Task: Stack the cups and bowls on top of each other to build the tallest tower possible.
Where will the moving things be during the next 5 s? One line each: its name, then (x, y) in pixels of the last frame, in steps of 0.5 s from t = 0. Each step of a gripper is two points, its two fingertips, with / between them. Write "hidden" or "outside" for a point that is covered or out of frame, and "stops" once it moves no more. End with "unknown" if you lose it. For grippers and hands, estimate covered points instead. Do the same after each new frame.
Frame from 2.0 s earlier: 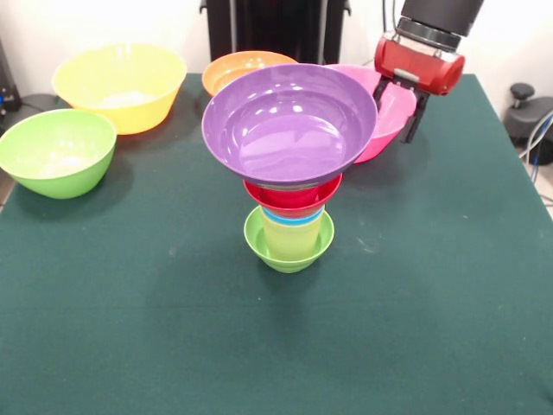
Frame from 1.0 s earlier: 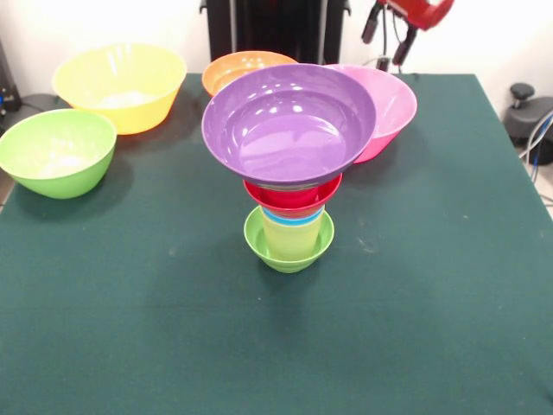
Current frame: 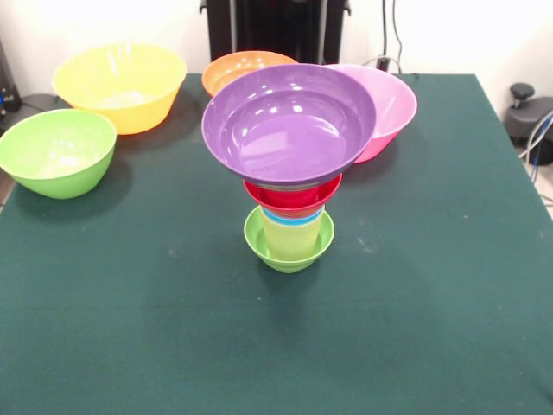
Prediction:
large green bowl: (57, 153) (57, 153) (57, 153) (57, 153) (57, 153) (57, 153) (57, 153) (54, 156) (49, 162) stops
gripper: outside outside (150, 5)/outside (121, 55)/(98, 41) (143, 90)/(118, 78) (163, 106)/(138, 97) (160, 112)/(136, 104) (152, 122)/(128, 114) (145, 129)/(120, 120) (141, 121)/(115, 111) (124, 88)/(98, 75)

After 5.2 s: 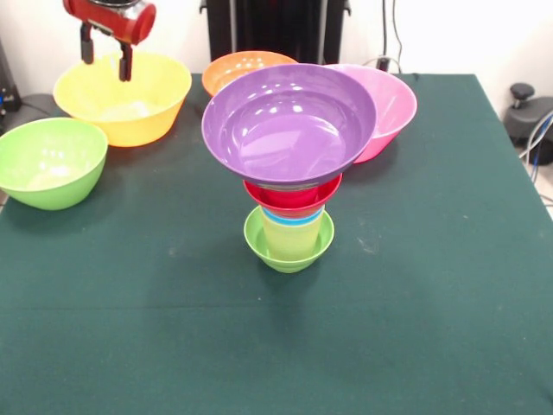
gripper: (121, 78)/(94, 66) (135, 98)/(107, 86) (148, 128)/(121, 119) (146, 144)/(120, 137) (147, 156)/(121, 150) (147, 163)/(120, 156) (145, 155)/(117, 148) (139, 146)/(110, 139) (126, 155)/(97, 148) (118, 166)/(91, 160) (126, 177)/(101, 172)

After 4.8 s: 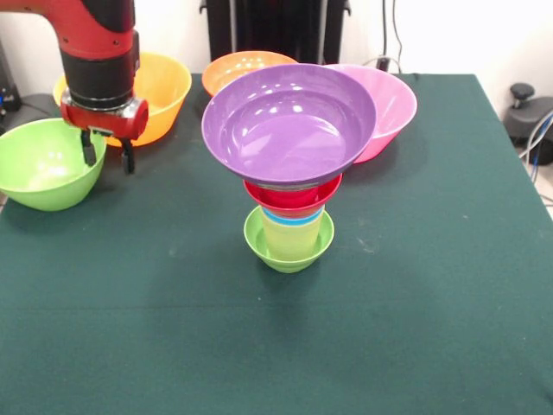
large green bowl: (47, 163) (35, 161) (29, 161) (20, 145) (15, 101) (23, 64) (34, 29) (33, 7) (36, 1) (62, 1) (97, 4)
gripper: (126, 173)/(99, 167) (94, 174)/(91, 174) (86, 174)/(85, 174) (76, 155)/(76, 155) (74, 114)/(74, 114) (88, 80)/(88, 80) (105, 41)/(105, 41) (103, 17)/(103, 17) (111, 12)/(111, 12) (143, 11)/(143, 11) (184, 12)/(184, 12)

